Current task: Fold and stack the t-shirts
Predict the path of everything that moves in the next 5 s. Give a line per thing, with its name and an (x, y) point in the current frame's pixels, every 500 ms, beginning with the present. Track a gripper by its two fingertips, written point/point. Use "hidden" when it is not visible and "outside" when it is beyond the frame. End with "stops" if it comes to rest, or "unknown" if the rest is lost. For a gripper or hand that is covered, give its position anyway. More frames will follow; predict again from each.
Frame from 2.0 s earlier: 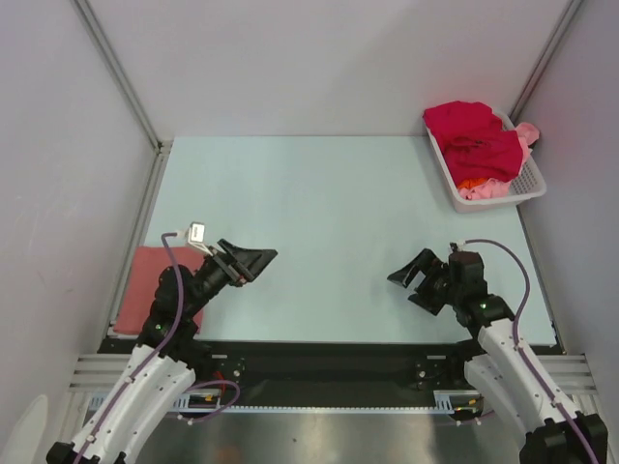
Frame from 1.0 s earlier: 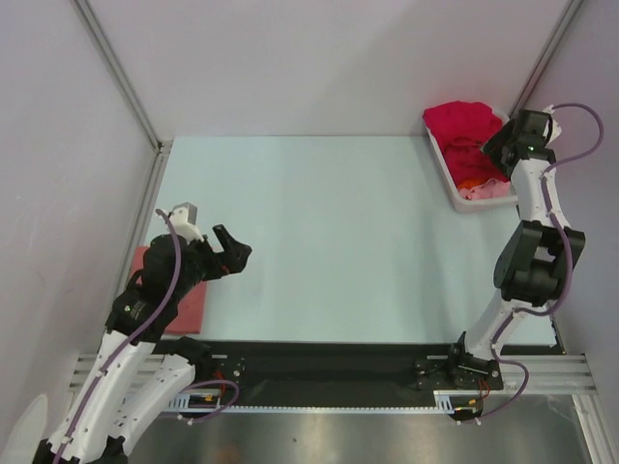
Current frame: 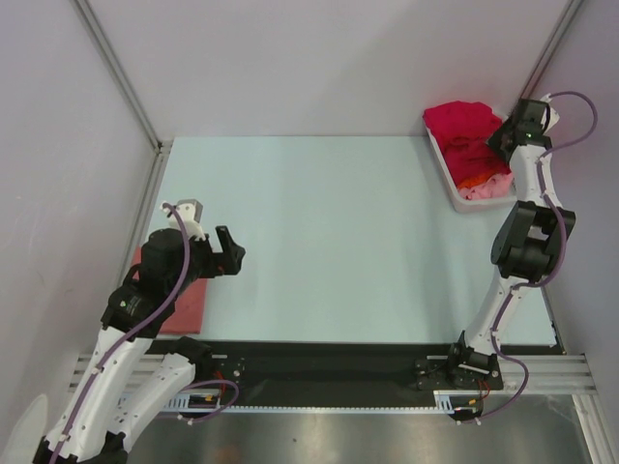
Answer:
red t-shirt: (482, 153) (484, 149) (525, 78) (369, 241) (334, 278) (327, 259) (316, 226) (305, 192) (294, 173) (301, 229) (288, 217)
robot's left gripper: (208, 250)/(242, 249) (212, 249)/(246, 249) (226, 230)/(259, 231) (230, 230)/(258, 228) (284, 277)/(303, 275) (282, 292)/(297, 292) (292, 286)/(292, 286) (288, 162)/(288, 162) (255, 131)/(255, 131) (266, 186)/(266, 186) (253, 182)/(253, 182)
robot's right gripper: (492, 146)/(503, 155) (514, 126)/(514, 126) (543, 18)/(543, 18) (379, 244)/(392, 249) (368, 290)/(385, 297) (338, 329)/(358, 327) (338, 320)/(338, 320) (365, 167)/(365, 167) (370, 141)/(370, 141) (381, 223)/(381, 223) (401, 202)/(401, 202)

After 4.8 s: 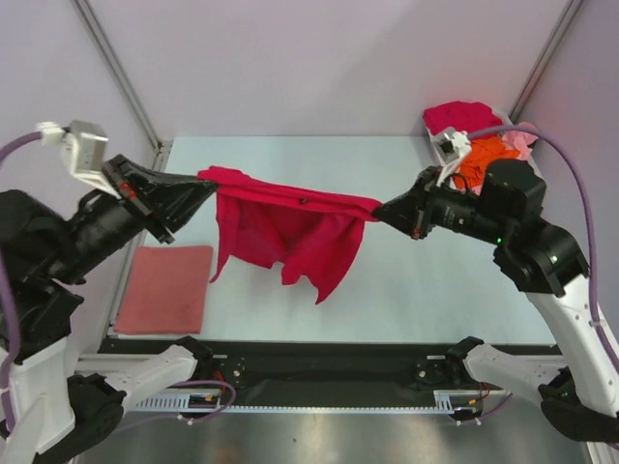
red t-shirt: (291, 226) (282, 199) (273, 209) (308, 260) (333, 283) (336, 282) (336, 283) (336, 284) (330, 275) (326, 265) (325, 262)
robot's left gripper: (219, 174)/(219, 174) (260, 145)/(260, 145) (144, 191)/(144, 191) (336, 223)/(336, 223) (383, 242)/(383, 242) (361, 267)/(378, 277) (280, 270)/(308, 273) (302, 271)/(311, 272) (287, 213)/(290, 213) (260, 230)/(276, 228) (246, 286)/(271, 280)
robot's right gripper: (375, 208)/(375, 208) (398, 181)/(398, 181) (358, 117)/(358, 117) (409, 172)/(409, 172) (424, 170)/(424, 170) (433, 193)/(441, 195) (408, 212)/(428, 215) (361, 257)/(376, 261) (349, 254)/(358, 258) (330, 241)/(341, 242) (337, 253)/(345, 253)

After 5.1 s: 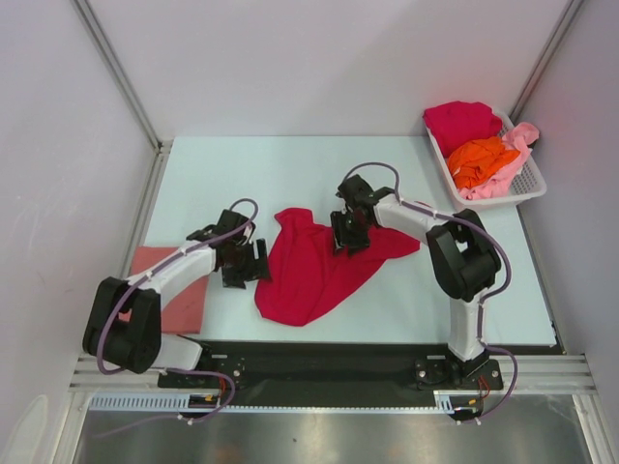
red t-shirt: (325, 262) (330, 257) (333, 256) (336, 259) (337, 260) (337, 260) (337, 259) (339, 256) stops
robot's left gripper: (246, 286)/(270, 280) (234, 254)/(251, 248) (256, 274)/(271, 266) (272, 299)/(283, 291) (280, 330)/(292, 323) (278, 333)/(288, 325) (281, 332)/(289, 325) (279, 315)/(279, 315) (275, 291)/(275, 291) (268, 293)/(268, 293) (267, 292)/(267, 292)
robot's right gripper: (334, 255)/(347, 255) (296, 309)/(302, 305) (323, 295)/(325, 294) (335, 284)/(347, 282) (348, 255)/(362, 254) (363, 257)/(377, 257) (363, 258)/(378, 258) (344, 270)/(354, 269) (330, 252)/(340, 251) (331, 249)/(337, 249) (331, 257)/(340, 256)

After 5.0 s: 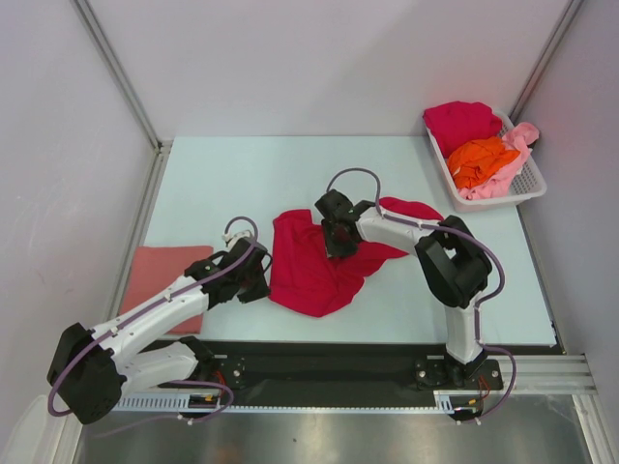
red t-shirt: (338, 252) (336, 252) (336, 252) (336, 252) (337, 251) (351, 221) (334, 185) (330, 244) (333, 278) (340, 266) (341, 255)
robot's left gripper: (267, 292)/(267, 292) (266, 291)/(266, 291) (265, 290)/(265, 290) (266, 290)/(266, 290) (263, 277)/(263, 277) (238, 190)/(238, 190) (129, 111)/(129, 111) (85, 101)/(85, 101) (275, 152)/(275, 152) (300, 141)/(300, 141) (291, 135)/(291, 135)
robot's right gripper: (331, 258)/(340, 257) (328, 255)/(338, 253) (334, 248)/(335, 247) (334, 248)/(335, 248) (345, 237)/(345, 237) (426, 183)/(426, 183) (556, 162)/(556, 162) (516, 162)/(516, 162) (448, 205)/(448, 205) (469, 204)/(469, 204) (473, 188)/(473, 188)

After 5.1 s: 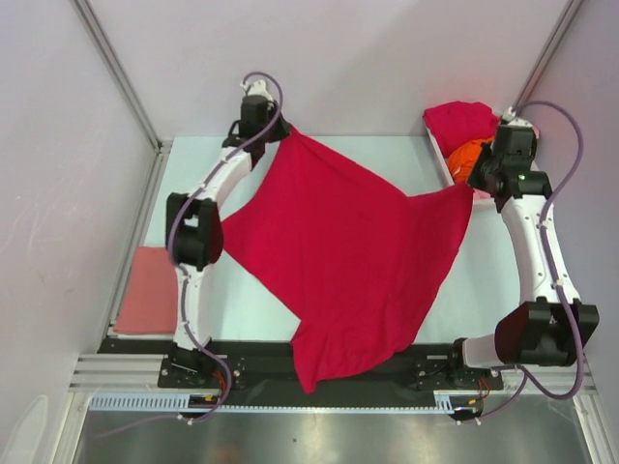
red t-shirt: (341, 253) (339, 157) (331, 183) (344, 226) (353, 260) (349, 264) (344, 270) (338, 256) (333, 228) (342, 152) (322, 179)
robot's left gripper: (290, 125)/(290, 125) (198, 52)/(198, 52) (120, 62)/(120, 62) (267, 118)/(267, 118) (301, 153)/(301, 153) (299, 154)/(299, 154) (289, 162)/(289, 162) (281, 144)/(281, 144) (244, 73)/(244, 73) (172, 44)/(172, 44) (69, 92)/(69, 92)
robot's right gripper: (476, 178)/(476, 178) (508, 119)/(508, 119) (571, 121)/(571, 121) (475, 180)/(475, 180) (484, 208)/(484, 208) (452, 229)/(452, 229) (430, 256)/(430, 256) (431, 228)/(431, 228) (438, 142)/(438, 142) (490, 75)/(490, 75) outside

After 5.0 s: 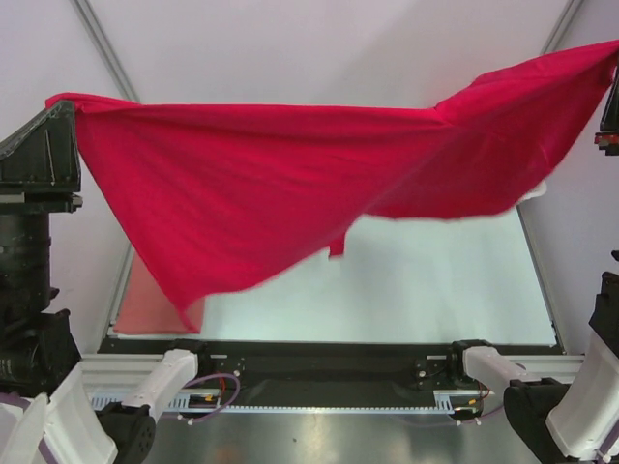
red t-shirt: (319, 174) (356, 240) (339, 226) (334, 221) stops
robot's left gripper: (66, 91)/(66, 91) (185, 145)/(185, 145) (222, 185)/(222, 185) (215, 160)/(221, 155) (197, 187)/(219, 174) (229, 255)/(248, 248) (215, 278)/(228, 269) (214, 281)/(226, 271) (214, 294)/(223, 287) (220, 288)/(220, 288) (221, 287)/(221, 287)
robot's right gripper: outside (453, 66)/(453, 66) (392, 124)/(392, 124) (380, 122)/(389, 124) (401, 150)/(426, 158) (406, 243)/(426, 252) (421, 287)/(431, 295) (421, 296)/(432, 305) (423, 297)/(433, 307) (422, 300)/(433, 310) (423, 305)/(423, 305)

